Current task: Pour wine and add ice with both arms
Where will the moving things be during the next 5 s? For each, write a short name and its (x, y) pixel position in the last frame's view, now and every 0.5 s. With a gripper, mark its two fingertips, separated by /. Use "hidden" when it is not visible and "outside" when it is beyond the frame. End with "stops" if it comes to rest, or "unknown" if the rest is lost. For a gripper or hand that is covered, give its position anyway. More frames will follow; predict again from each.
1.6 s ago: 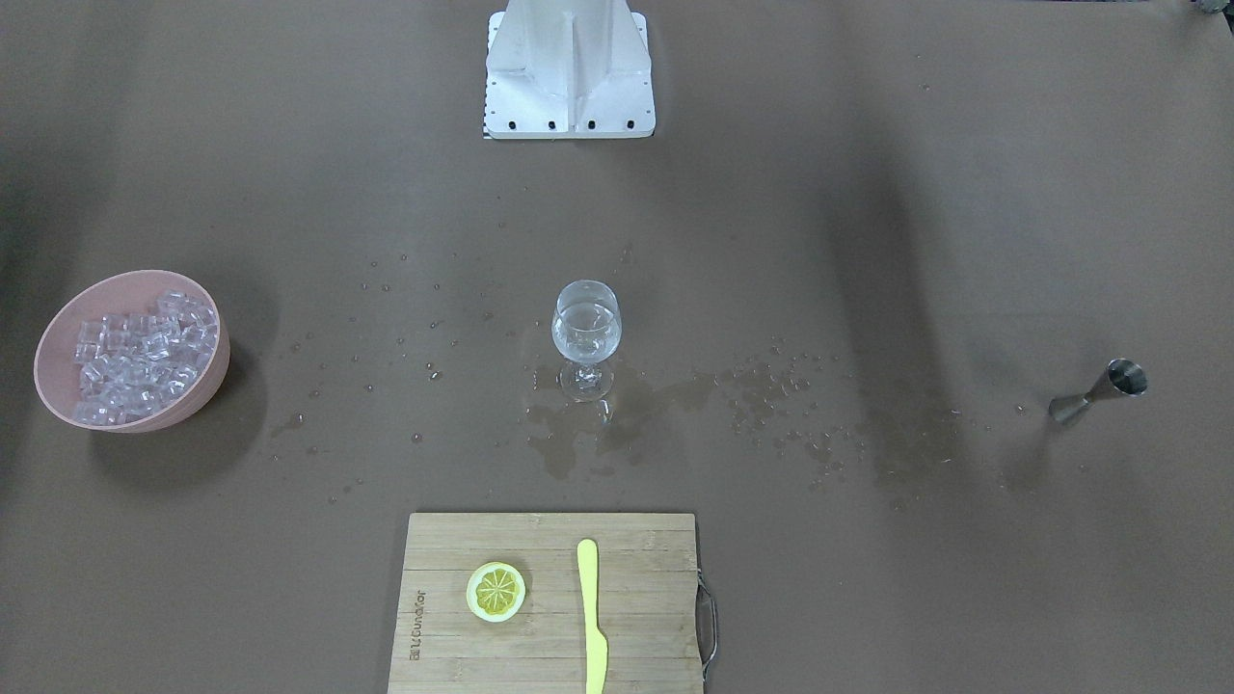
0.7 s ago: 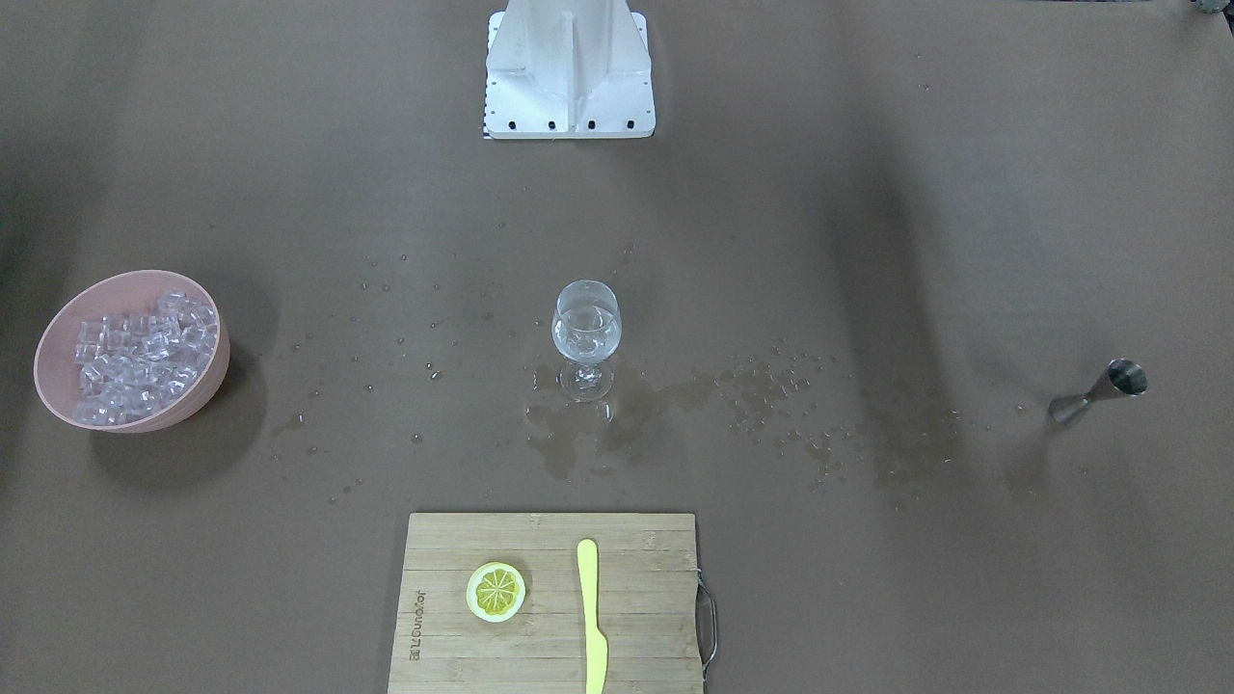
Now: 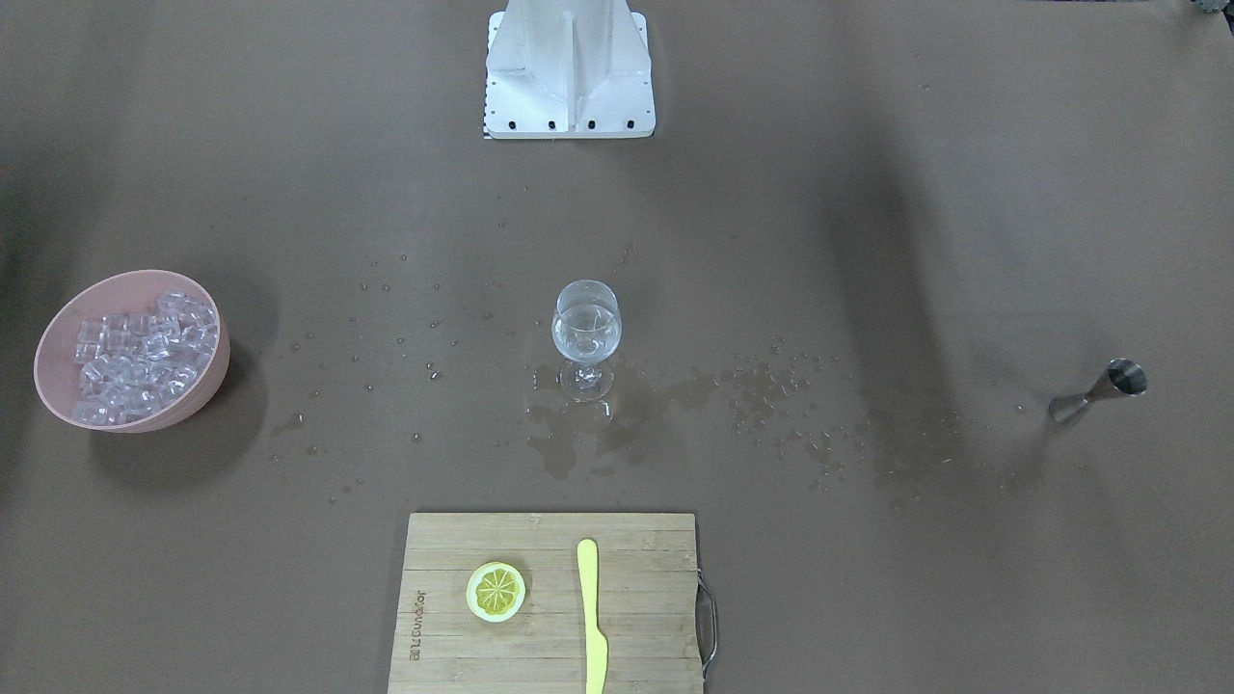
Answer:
robot's left gripper: outside outside outside outside/(1225, 278) outside/(1169, 318) (1177, 354)/(1111, 340) (1151, 362)/(1085, 349) (1127, 389)/(1060, 382) (1106, 404)/(1040, 397) (1122, 407)/(1054, 402) (1129, 413)/(1068, 411)

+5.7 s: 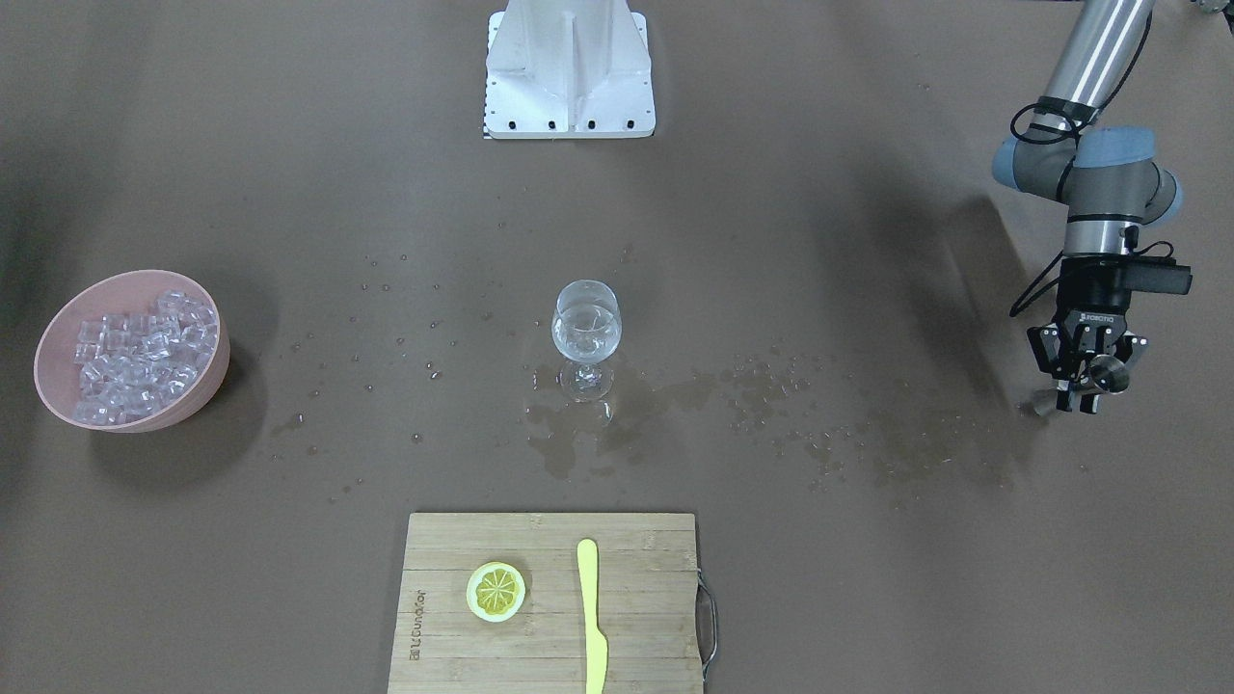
steel jigger: (1082, 387) (973, 364) (864, 340) (759, 316) (673, 291) (665, 288) (657, 286) (650, 283) (651, 277) (651, 272) (669, 269)
robot's left gripper: (1084, 416)/(1064, 414) (1017, 417)/(996, 412) (922, 397)/(896, 393) (762, 356)/(736, 353) (692, 330)/(668, 330) (678, 326)/(657, 327) (660, 315)/(644, 315) (660, 312)/(648, 311) (662, 304)/(655, 303) (669, 300)/(667, 297) (660, 299)/(656, 297)

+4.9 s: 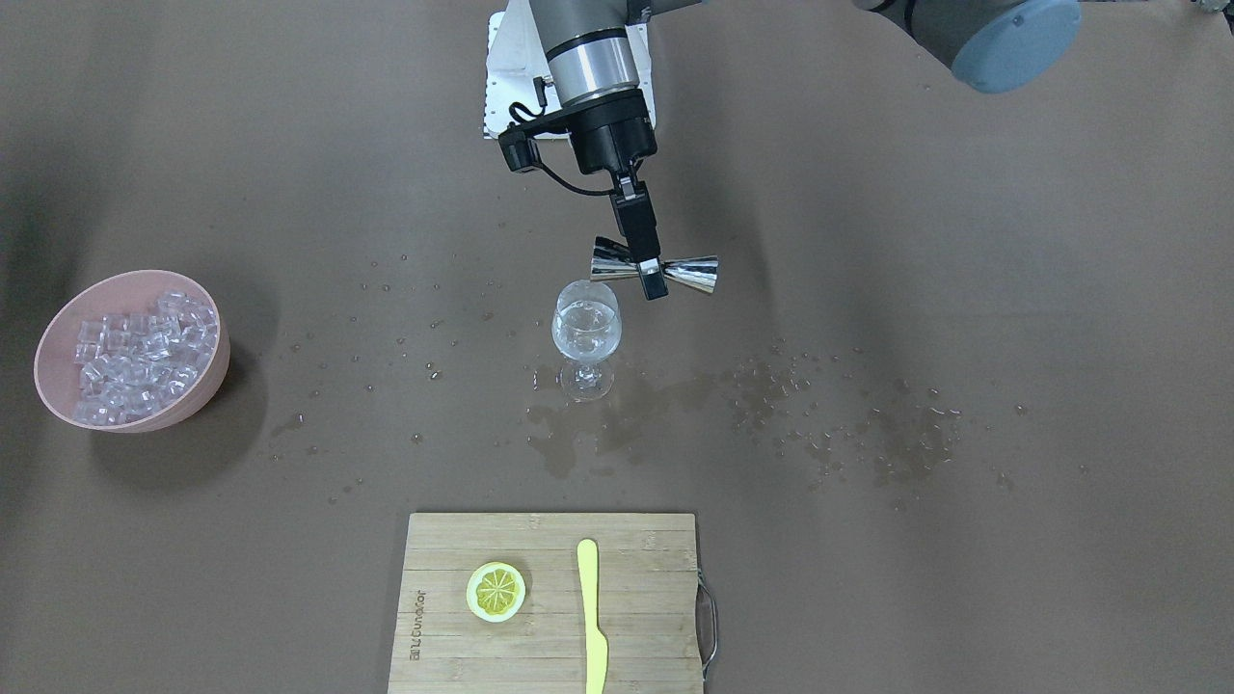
steel jigger: (652, 268) (712, 271) (819, 302) (959, 355) (1061, 396) (1072, 404) (1082, 412) stops
robot's left gripper: (660, 299)/(659, 296) (711, 303)/(694, 303) (834, 322)/(810, 320) (957, 384)/(934, 381) (1080, 424)/(1059, 421) (1101, 428)/(1081, 425) (1103, 432)/(1073, 428) (1128, 424)/(1060, 414) (1215, 408)/(1145, 392) outside outside
robot's right gripper: outside outside outside outside outside outside outside outside outside outside (47, 385)/outside

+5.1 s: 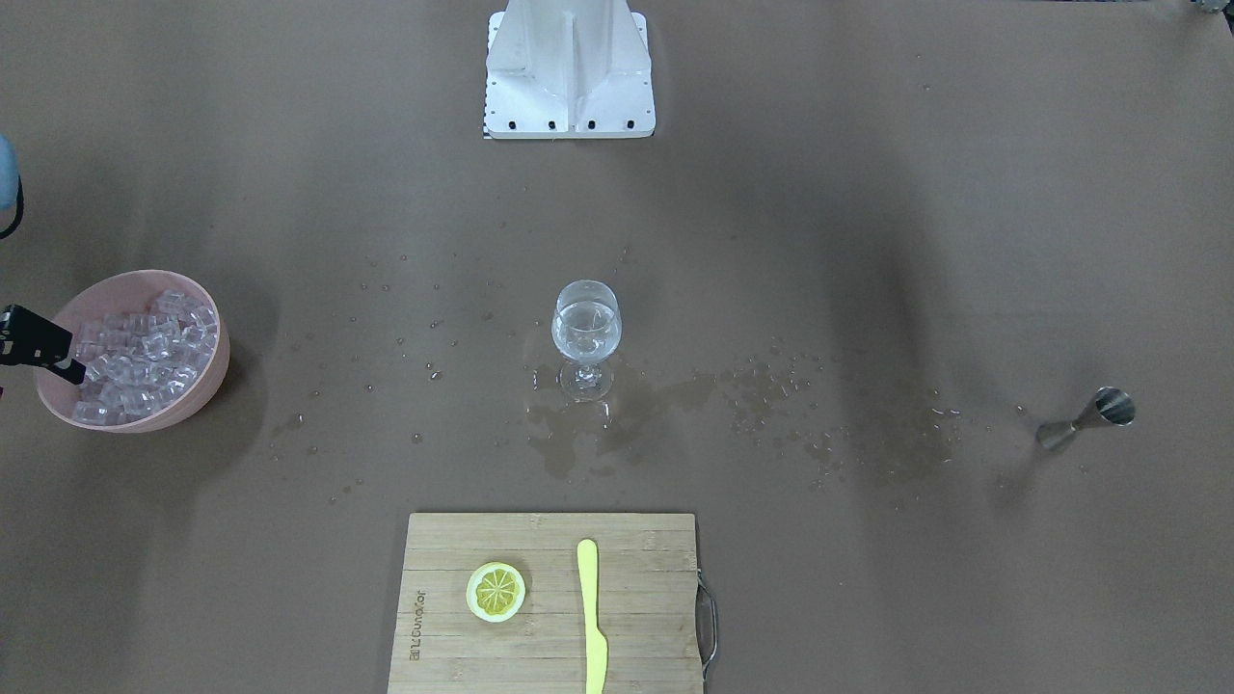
clear ice cube: (160, 347) (160, 347) (160, 347) (160, 347) (160, 347) (160, 347) (180, 341) (216, 330) (291, 312) hidden hidden
robot's right gripper: (79, 379)/(1, 399) (166, 355)/(97, 376) (197, 331)/(139, 352) (172, 329)/(115, 352) (180, 333)/(125, 356) (186, 334)/(134, 355) (171, 342)/(151, 350) (186, 338)/(163, 346) (367, 299)/(343, 305) (568, 304)/(544, 307) (621, 311)/(597, 314)

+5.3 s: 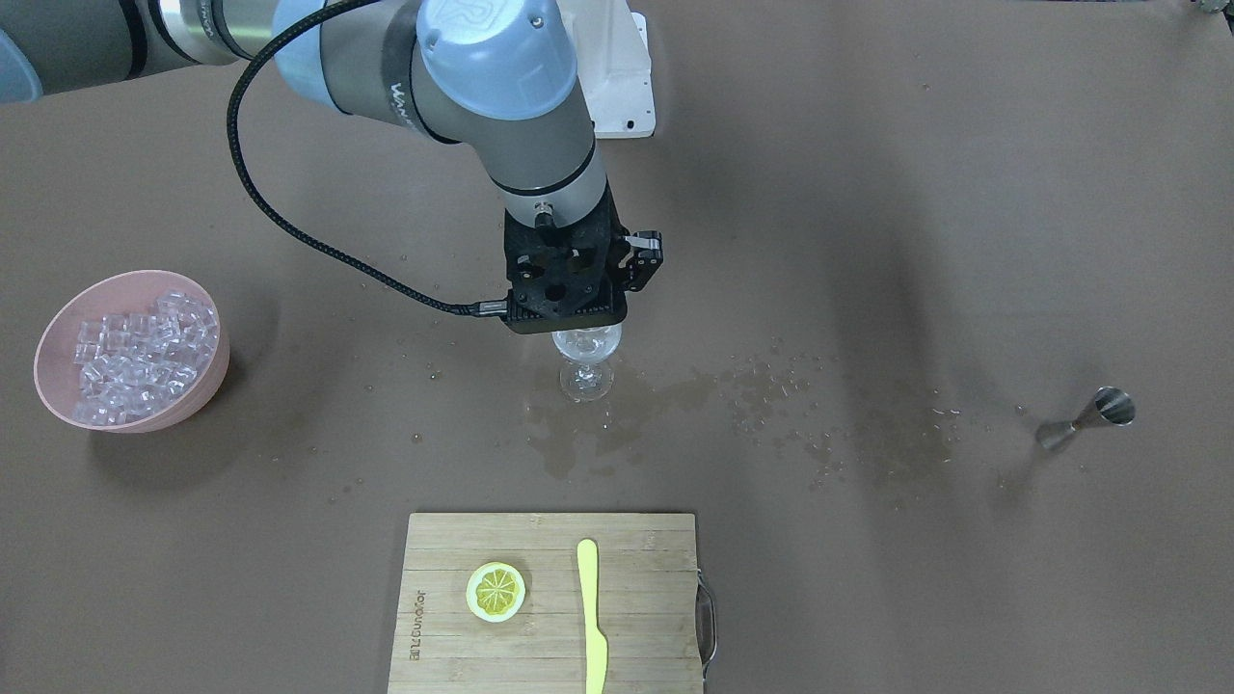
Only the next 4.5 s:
robot's right gripper: (617, 312)/(593, 314) (606, 308)/(582, 310) (631, 297)/(559, 305) (478, 303)/(393, 318) (189, 319)/(100, 345) (12, 318)/outside outside outside outside outside

